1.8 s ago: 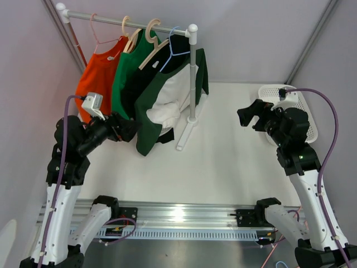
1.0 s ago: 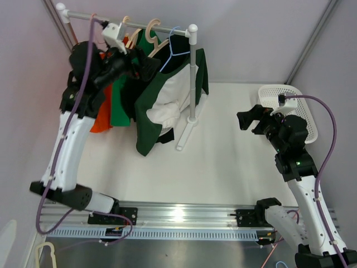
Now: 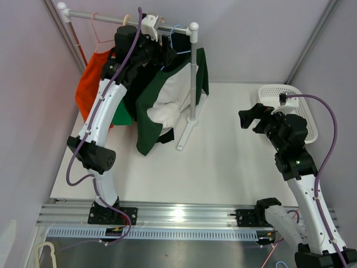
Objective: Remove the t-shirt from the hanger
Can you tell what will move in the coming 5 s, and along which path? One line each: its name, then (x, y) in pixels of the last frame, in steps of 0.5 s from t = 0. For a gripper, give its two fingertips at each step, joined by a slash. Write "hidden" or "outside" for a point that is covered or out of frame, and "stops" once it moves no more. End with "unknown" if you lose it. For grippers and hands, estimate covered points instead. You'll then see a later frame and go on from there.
green and white t-shirt: (170, 99) (170, 98) (169, 97) (168, 95) (161, 94) (155, 93) (163, 93) (155, 96) (156, 117) (165, 129) (166, 131)
blue wire hanger: (174, 58) (175, 56) (173, 56) (171, 54) (157, 51) (156, 49) (159, 47) (147, 47) (147, 70) (154, 86) (157, 89)
black t-shirt: (156, 87) (161, 86) (163, 86) (165, 86) (155, 85) (151, 85) (151, 85) (150, 85) (152, 88) stops
beige plastic hanger: (160, 50) (165, 49) (168, 49) (170, 49) (153, 46) (145, 45) (144, 46) stops
robot's left gripper: (163, 49)/(176, 54) (171, 49)/(177, 51) (177, 51)/(177, 51) (174, 49)/(174, 49) (156, 45)/(156, 45) (148, 42)/(148, 42) (162, 42)/(162, 42) (152, 40)/(152, 40) (146, 65)/(146, 65) (150, 76)/(150, 76) (151, 76)/(151, 76)
robot's right gripper: (241, 111)/(260, 113) (241, 111)/(260, 113) (241, 111)/(261, 113) (241, 111)/(261, 113) (241, 111)/(261, 114) (242, 110)/(261, 112) (242, 110)/(261, 113) (238, 108)/(257, 109) (206, 125)/(220, 115) (169, 164)/(178, 144) (163, 151)/(163, 150)

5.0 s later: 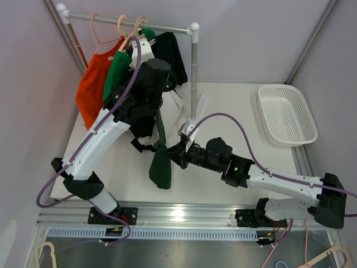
green and white t-shirt: (166, 131) (169, 149) (167, 149) (168, 159) (170, 165) (169, 148) (159, 144) (153, 156) stops
blue wire hanger: (157, 89) (163, 94) (164, 93) (166, 100) (168, 107) (162, 96) (151, 100) (147, 115) stops
black t-shirt: (151, 90) (147, 93) (146, 94) (146, 94) (146, 98) stops
robot's left gripper: (151, 76)/(151, 76) (162, 80)/(162, 80) (161, 73)/(161, 73) (162, 83)/(162, 83) (164, 87)/(164, 87) (166, 79)/(166, 79) (153, 84)/(153, 84) (145, 100)/(145, 100) (150, 96)/(150, 96) (149, 95)/(149, 95) (148, 99)/(148, 99)
robot's right gripper: (163, 152)/(163, 152) (166, 183)/(166, 183) (153, 180)/(153, 180) (153, 189)/(153, 189) (161, 193)/(161, 193) (162, 197)/(162, 195) (164, 176)/(175, 159) (163, 120)/(176, 114) (156, 119)/(168, 116) (159, 115)/(171, 113) (156, 112)/(169, 110)

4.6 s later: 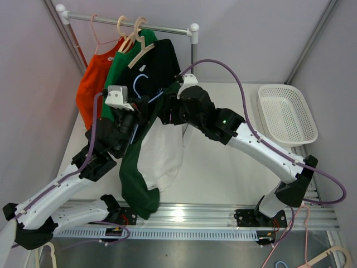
green and white t-shirt: (152, 154) (153, 154) (155, 155) (157, 161) (156, 160) (158, 153) (165, 139) (166, 137) (165, 140) (168, 154) (171, 159)
blue wire hanger: (146, 112) (148, 113) (151, 115) (157, 118) (159, 116) (159, 110) (159, 97) (160, 95) (157, 90) (139, 113) (98, 145)
robot's left gripper: (147, 96)/(147, 96) (149, 100)/(149, 100) (150, 102)/(150, 102) (159, 102)/(159, 102) (167, 99)/(167, 99) (166, 94)/(166, 94) (161, 74)/(161, 74) (162, 76)/(162, 76) (156, 68)/(156, 68) (152, 84)/(152, 84) (101, 117)/(101, 117)
robot's right gripper: (158, 113)/(171, 111) (155, 112)/(168, 110) (160, 112)/(160, 112) (158, 115)/(158, 115) (164, 127)/(165, 127) (163, 140)/(179, 131) (152, 170)/(164, 155) (143, 169)/(151, 157) (146, 178)/(146, 178) (164, 164)/(164, 164) (180, 152)/(180, 152)

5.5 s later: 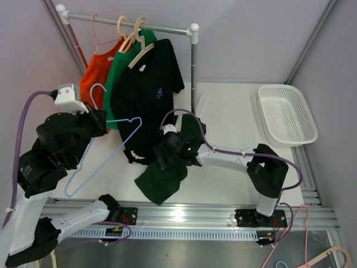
green and white t-shirt: (171, 160) (173, 161) (200, 131) (255, 90) (298, 75) (280, 101) (279, 117) stops
blue wire hanger: (100, 140) (104, 135) (124, 117) (141, 100) (143, 92) (146, 80) (152, 72) (161, 64) (172, 68) (185, 65) (187, 64)
robot's left gripper: (105, 111)/(105, 111) (109, 107)/(109, 107) (126, 94)/(126, 94) (145, 76)/(145, 76) (143, 70)/(143, 70) (146, 56)/(146, 56) (154, 50)/(154, 50) (165, 43)/(165, 43) (178, 46)/(178, 46) (178, 55)/(197, 60) (135, 22)/(160, 30)
robot's right gripper: (162, 163)/(179, 155) (168, 173)/(169, 173) (204, 119)/(204, 119) (266, 60)/(266, 60) (330, 33)/(331, 34) (302, 78)/(302, 78) (295, 65)/(313, 78) (295, 62)/(315, 75) (291, 65)/(310, 77) (289, 64)/(308, 76) (288, 65)/(307, 77)

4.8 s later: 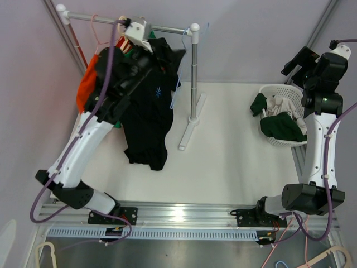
blue wire hanger: (186, 61) (187, 67) (188, 72) (190, 76) (187, 75) stops
black t-shirt: (148, 104) (148, 104) (148, 103) (147, 103) (146, 100) (145, 97) (146, 103) (148, 117) (148, 126) (148, 137) (153, 146)
beige plastic hanger: (144, 50) (144, 50) (144, 50) (144, 50) (142, 48) (139, 45) (137, 54) (138, 71) (137, 79) (139, 87) (137, 100)
robot's left gripper: (160, 40)/(183, 49) (127, 25)/(150, 29) (139, 37)/(153, 39) (142, 40)/(153, 42) (144, 41)/(144, 41) (141, 36)/(141, 36) (139, 38)/(139, 38) (131, 55)/(131, 55) (136, 65)/(136, 65) stops
robot's right gripper: (288, 65)/(307, 77) (287, 65)/(307, 78) (287, 66)/(307, 78) (286, 68)/(306, 80) (284, 71)/(304, 83) (254, 75)/(275, 81) (204, 93)/(223, 85) (151, 158)/(163, 137) (135, 154)/(135, 154) (133, 194)/(133, 194) (157, 176)/(157, 176)

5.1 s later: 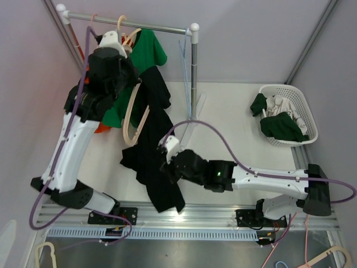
black t-shirt: (154, 146) (160, 153) (176, 145) (237, 120) (288, 96) (298, 89) (288, 104) (278, 119) stops
beige plastic hanger: (136, 102) (112, 158) (98, 169) (122, 139) (141, 109) (141, 96) (141, 87) (141, 79) (144, 72) (153, 67) (168, 68)
robot's left gripper: (137, 71)/(137, 71) (114, 128)/(114, 128) (93, 144)/(93, 144) (130, 112)/(130, 112) (135, 78)/(135, 78) (134, 70)/(134, 70) (140, 61)/(140, 61) (140, 52)/(140, 52) (143, 47)/(143, 47) (154, 35)/(154, 35) (176, 44)/(176, 44)
robot's right gripper: (161, 168)/(161, 168) (174, 148)/(174, 148) (210, 120)/(210, 120) (271, 33)/(271, 33) outside outside (284, 121)/(284, 121) (287, 98)/(300, 110) (302, 73)/(319, 87) (295, 65)/(313, 77) (294, 61)/(312, 72)

